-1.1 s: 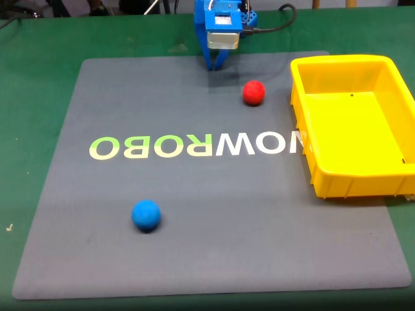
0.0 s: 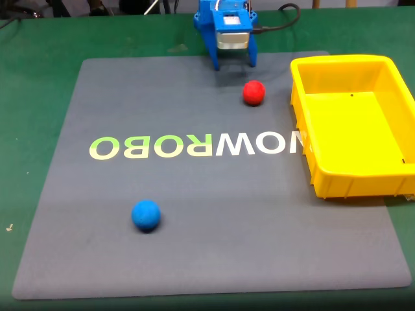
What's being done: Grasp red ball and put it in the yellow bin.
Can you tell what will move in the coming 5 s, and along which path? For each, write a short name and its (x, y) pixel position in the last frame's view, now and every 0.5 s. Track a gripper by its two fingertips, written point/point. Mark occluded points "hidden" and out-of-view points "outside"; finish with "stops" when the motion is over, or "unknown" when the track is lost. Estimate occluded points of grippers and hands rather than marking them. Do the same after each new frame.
red ball: (254, 93) (254, 93) (254, 93) (254, 93) (252, 93) (249, 93) (245, 93) (281, 72) (344, 38) (362, 48) (366, 115)
blue robot gripper: (217, 70)/(254, 66) (223, 68)/(263, 63) (226, 81)/(268, 75) (231, 91)/(273, 84) (233, 97)/(272, 90) (234, 99)/(265, 93) (235, 100)/(258, 95) (272, 82)/(293, 73) (334, 52)/(357, 35) (351, 63)/(376, 45) (332, 61)/(369, 44)

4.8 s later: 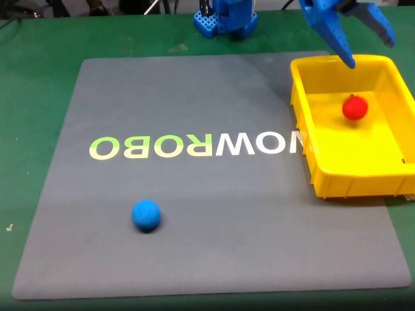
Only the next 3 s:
red ball: (355, 108) (384, 126) stops
blue robot gripper: (353, 68)/(392, 46) (302, 51)/(336, 41) (223, 71)/(228, 69) (217, 72)/(222, 71) stops

